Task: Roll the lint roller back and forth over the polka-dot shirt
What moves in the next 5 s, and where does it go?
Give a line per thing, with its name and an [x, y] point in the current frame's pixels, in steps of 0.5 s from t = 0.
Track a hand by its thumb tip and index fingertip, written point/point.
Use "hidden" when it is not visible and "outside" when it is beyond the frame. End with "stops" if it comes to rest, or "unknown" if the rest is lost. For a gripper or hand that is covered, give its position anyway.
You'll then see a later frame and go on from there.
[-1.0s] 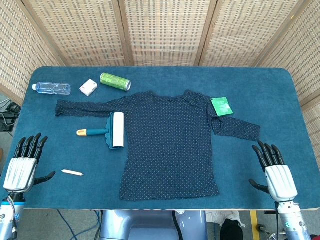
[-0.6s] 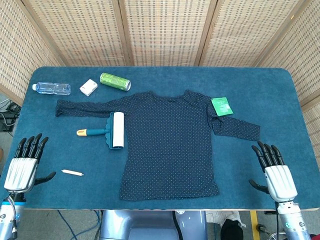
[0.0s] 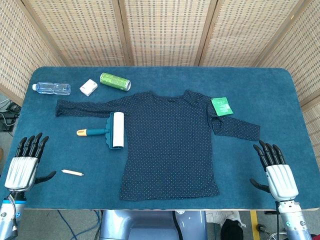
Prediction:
teal lint roller: [109, 131] [109, 131] [109, 131] [109, 131] [108, 131] [109, 131] [114, 127] [122, 128] [129, 131] [141, 134] [152, 136]
left robot hand: [56, 172]/[49, 136] [63, 160]/[56, 125] [76, 143]/[75, 122] [85, 135]/[85, 120] [91, 138]/[92, 126] [94, 139]/[95, 127] [98, 135]/[99, 124] [105, 134]/[107, 124] [114, 136]/[117, 127] [127, 138]/[131, 129] [141, 139]/[145, 131]
right robot hand: [250, 179]/[254, 145] [251, 178]/[255, 144] [254, 177]/[258, 143] [255, 176]/[260, 141] [255, 175]/[261, 141] stops

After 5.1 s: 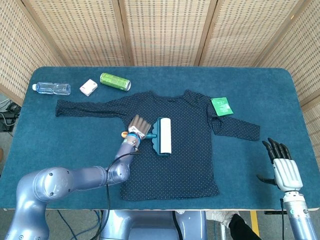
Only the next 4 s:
teal lint roller: [155, 136] [129, 137] [124, 137] [144, 137] [154, 138] [138, 135] [116, 131] [108, 130] [106, 131]
left robot hand: [145, 140]/[149, 131] [117, 140]/[121, 132] [112, 141]/[116, 132] [131, 140]/[135, 132] [143, 142]/[147, 133] [124, 140]/[128, 131] [101, 139]/[105, 128] [94, 138]/[100, 118] [95, 139]/[103, 109]
right robot hand: [257, 175]/[262, 141] [252, 178]/[255, 144] [251, 178]/[254, 144] [253, 177]/[257, 143] [253, 177]/[257, 143] [250, 179]/[253, 145] [247, 181]/[248, 147] stops

